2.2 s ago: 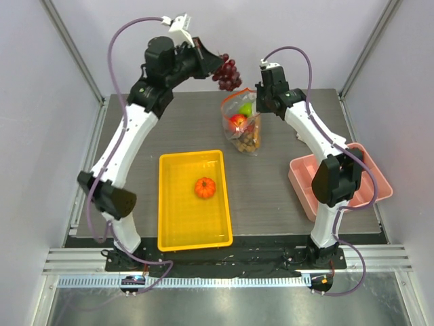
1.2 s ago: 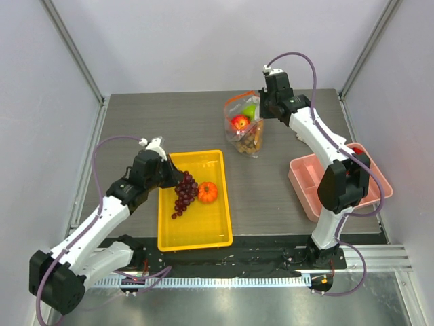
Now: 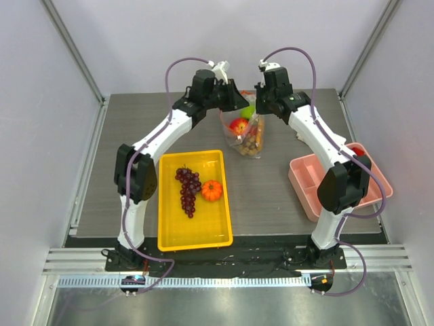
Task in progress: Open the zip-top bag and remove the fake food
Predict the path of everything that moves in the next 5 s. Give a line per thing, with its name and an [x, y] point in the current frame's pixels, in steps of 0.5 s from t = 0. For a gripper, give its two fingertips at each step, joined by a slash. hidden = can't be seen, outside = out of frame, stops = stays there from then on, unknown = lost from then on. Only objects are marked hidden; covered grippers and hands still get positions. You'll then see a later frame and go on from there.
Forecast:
clear zip-top bag with orange zipper: [243, 124] [248, 126] [250, 130] [254, 133] [251, 131] [246, 130] stops
red apple: [239, 127] [241, 129] [243, 132] [248, 134] [247, 131] [243, 125] [238, 107] [223, 117] [211, 172] [205, 216] [209, 215]
tan longan bunch: [249, 143] [254, 144] [258, 144] [261, 145] [257, 145] stops
green apple: [249, 113] [250, 114] [252, 118] [257, 121] [254, 120] [244, 125] stops
red-orange mango: [252, 130] [256, 130] [259, 131] [263, 132] [260, 131] [255, 130] [256, 129] stops
orange-yellow ginger root: [259, 134] [263, 134] [267, 135] [271, 135] [267, 135] stops
robot's left gripper: [246, 104]/[249, 104] [242, 132]/[245, 133] [232, 131]/[250, 133] [236, 133]/[253, 133] [235, 131]/[246, 130] [237, 118]/[249, 116] [237, 114]/[247, 111] [216, 114]/[226, 108] [198, 198]/[212, 198] [192, 211]/[215, 213] [205, 159]/[212, 160]

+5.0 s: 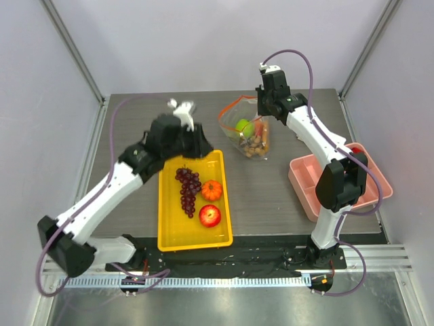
clear zip-top bag with orange zipper: [246, 126] [246, 127] [248, 130] [248, 133] [245, 132] [243, 128] [243, 118] [250, 119] stops
tan longan bunch: [254, 145] [254, 145] [255, 147] [255, 147] [252, 145] [249, 137] [249, 122] [251, 122] [230, 138] [196, 179] [180, 208]
green apple: [245, 128] [245, 129] [244, 131] [243, 130] [240, 127] [239, 120] [241, 109] [252, 127] [257, 133] stops
red-orange mango: [258, 128] [258, 129] [257, 129] [256, 131] [254, 132] [250, 128] [248, 116] [251, 122] stops
orange-yellow ginger root: [265, 134] [265, 134] [265, 136] [265, 137] [261, 136] [257, 132] [254, 119] [254, 117] stops
robot's left gripper: [207, 150]/[214, 150] [248, 109]/[249, 110] [237, 137]/[241, 139] [234, 139]/[244, 145] [239, 155]/[240, 156] [238, 135]/[238, 135] [246, 120]/[247, 119] [248, 127]/[248, 126] [233, 135]/[234, 135] [183, 201]/[184, 200] [173, 212]/[191, 204]
robot's right gripper: [262, 109]/[262, 109] [261, 109]/[261, 109] [259, 109]/[260, 109] [257, 112]/[257, 112] [259, 118]/[259, 118] [257, 113]/[257, 113] [246, 115]/[246, 115] [256, 111]/[256, 111] [272, 108]/[272, 108] [268, 110]/[268, 110] [265, 111]/[265, 111]

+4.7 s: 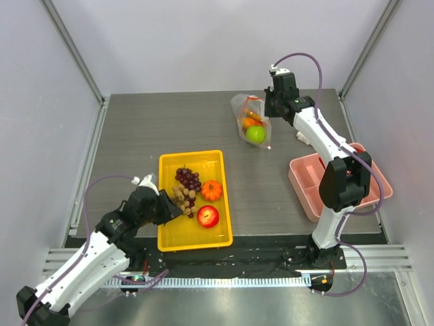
clear zip-top bag with orange zipper: [252, 120] [251, 120] [248, 120] [248, 123] [249, 129] [249, 136] [244, 134] [235, 128] [239, 114] [247, 111] [248, 111]
tan longan bunch: [182, 200] [179, 213] stops
green apple: [256, 134] [255, 134] [250, 134] [249, 136] [247, 140] [243, 145] [238, 140] [236, 111] [234, 103] [227, 137] [204, 181]
red-orange mango: [251, 124] [250, 124] [249, 123] [252, 128] [258, 136] [259, 141] [251, 142] [231, 142] [235, 122] [241, 120] [241, 121]
orange-yellow ginger root: [254, 116] [252, 115] [254, 117] [260, 124] [264, 130] [266, 137] [257, 138] [241, 139] [245, 117] [250, 114] [251, 114]
robot's left gripper: [176, 213]/[182, 210] [185, 191]/[197, 187] [247, 126]/[250, 125] [244, 123]/[249, 121] [240, 136]/[253, 132] [238, 147]/[252, 144] [231, 142]/[245, 140] [230, 113]/[244, 108] [237, 101]/[241, 89] [230, 140]/[235, 134] [191, 197]/[207, 195]
robot's right gripper: [267, 111]/[267, 111] [262, 112]/[262, 112] [252, 112]/[252, 112] [251, 110]/[251, 110] [245, 114]/[245, 114] [248, 127]/[248, 127] [253, 125]/[253, 125] [251, 120]/[251, 120] [255, 120]/[255, 120] [267, 115]/[267, 115] [267, 115]/[267, 115]

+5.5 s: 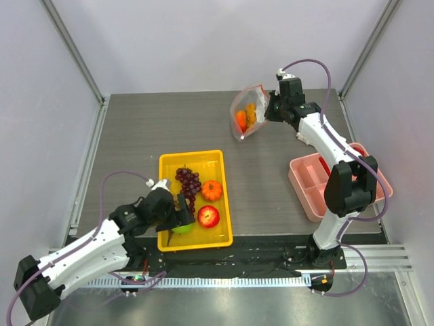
clear zip-top bag with orange zipper: [248, 111] [245, 113] [242, 116] [242, 121] [243, 126] [245, 135] [247, 137] [251, 142] [254, 145] [256, 146] [252, 142]
green apple: [182, 224] [187, 229] [190, 233] stops
red-orange mango: [241, 121] [240, 123] [241, 125] [243, 132] [246, 138] [253, 147] [258, 150] [262, 155] [265, 157] [266, 158] [262, 154]
orange-yellow ginger root: [251, 115] [249, 116] [248, 118] [251, 127] [255, 136] [261, 141] [267, 144] [270, 148] [274, 151] [275, 151] [272, 148]
robot's left gripper: [174, 223]/[193, 218] [190, 198]/[205, 197] [248, 115]/[249, 115] [247, 114]/[247, 114] [243, 117]/[243, 117] [245, 138]/[254, 133] [248, 142]/[256, 137] [250, 151]/[261, 146] [253, 153]/[267, 147] [256, 155]/[268, 150] [249, 150]/[261, 143]
robot's right gripper: [266, 115]/[266, 115] [264, 116]/[265, 116] [255, 115]/[255, 115] [251, 116]/[251, 116] [246, 116]/[246, 116] [237, 117]/[237, 117] [235, 124]/[235, 124] [238, 126]/[238, 126] [250, 135]/[251, 135] [244, 131]/[258, 135] [289, 130]/[291, 131]

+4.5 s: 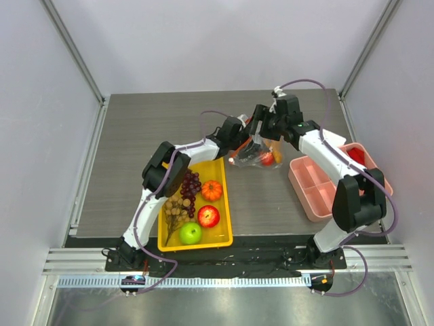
clear zip-top bag with orange zipper: [256, 146] [251, 142] [249, 143] [247, 144] [247, 145] [247, 144] [247, 145] [246, 146] [248, 147] [249, 148] [251, 149]
red-orange mango: [267, 158] [262, 154] [256, 156] [253, 158] [252, 158] [251, 158] [249, 160] [245, 158] [234, 152] [223, 146] [210, 147]
orange-yellow ginger root: [275, 151] [272, 149] [267, 153] [266, 153] [265, 153] [265, 154] [264, 156] [263, 156] [264, 158] [264, 159] [264, 161]
robot's left gripper: [256, 155]/[268, 150] [249, 150]/[261, 144] [252, 152]/[264, 144] [254, 151]/[262, 146] [253, 152]/[260, 148] [252, 151]/[260, 147] [249, 152]/[258, 149] [245, 151]/[254, 148] [239, 142]/[249, 142] [229, 111]/[239, 107] [208, 133]/[217, 128]
robot's right gripper: [246, 130]/[262, 134] [289, 133]/[290, 133] [272, 153]/[272, 153] [271, 151]/[271, 152] [246, 117]/[262, 121] [233, 113]/[249, 118] [235, 121]/[248, 124] [244, 127]/[244, 127] [256, 124]/[256, 124] stops

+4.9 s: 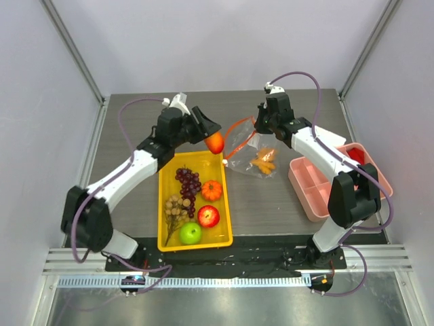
clear zip-top bag with orange zipper: [251, 149] [251, 149] [250, 149] [249, 150] [249, 147] [248, 142] [243, 144] [242, 143] [245, 141] stops
red apple: [207, 217] [209, 217] [213, 220] [215, 223] stops
red-orange mango: [214, 141] [196, 184] [201, 202] [205, 206] stops
orange-yellow ginger root: [264, 161] [264, 161] [264, 159] [262, 157] [261, 151] [261, 143] [254, 148] [253, 149] [258, 148] [260, 150] [258, 153]
robot's left gripper: [210, 130]/[219, 126] [185, 186]/[196, 182] [187, 181]/[201, 178] [234, 139]/[235, 138] [244, 142]/[244, 142] [243, 144]/[243, 144] [244, 135]/[244, 135] [240, 148]/[243, 146] [239, 148]/[247, 144] [242, 148]/[251, 144] [243, 151]/[252, 147]
robot's right gripper: [256, 126]/[256, 126] [255, 126]/[255, 126] [250, 127]/[250, 127] [246, 127]/[246, 127] [241, 123]/[241, 123] [239, 120]/[239, 120] [235, 124]/[235, 124] [231, 118]/[231, 118] [238, 114]/[249, 120] [272, 127]/[272, 127] [266, 154]/[266, 154]

